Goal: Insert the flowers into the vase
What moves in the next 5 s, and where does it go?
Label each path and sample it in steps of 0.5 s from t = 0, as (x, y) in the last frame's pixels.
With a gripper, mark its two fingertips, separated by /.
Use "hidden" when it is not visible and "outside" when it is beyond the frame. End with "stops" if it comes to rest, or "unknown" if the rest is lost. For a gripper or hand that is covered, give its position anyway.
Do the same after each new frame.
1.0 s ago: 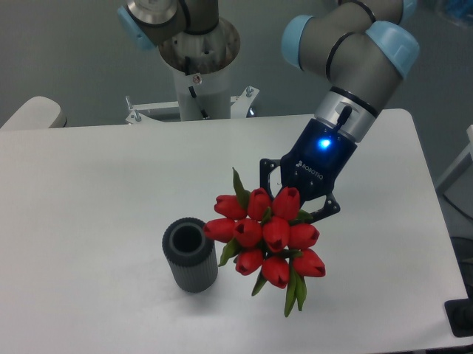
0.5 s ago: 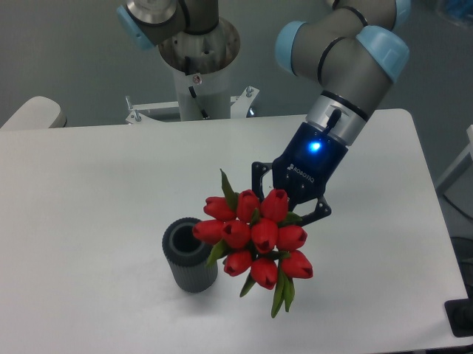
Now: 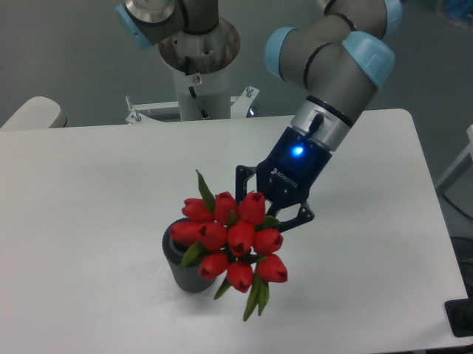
red tulip bouquet: (231, 241) (200, 228) (181, 196) (162, 176) (157, 180) (156, 184) (160, 196) (168, 206) (173, 215) (174, 224) (173, 229)
gripper: (249, 247)/(238, 239) (219, 245)/(208, 236) (193, 225)/(183, 214) (173, 216)/(164, 204) (167, 218)/(159, 207) (171, 221)/(163, 210) (173, 229)/(166, 219) (180, 237)/(172, 227) (187, 241)/(179, 230) (200, 248)/(175, 215) (210, 248)/(181, 211)

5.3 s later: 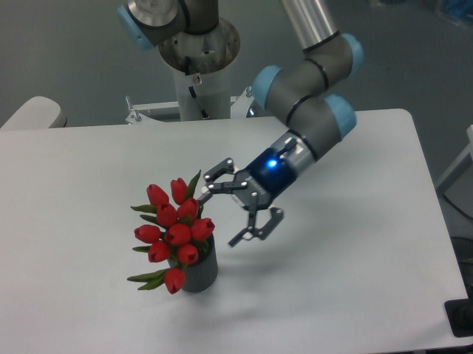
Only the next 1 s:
gripper: (226, 245)/(194, 209) (283, 219)/(243, 189) (337, 206)/(290, 185)

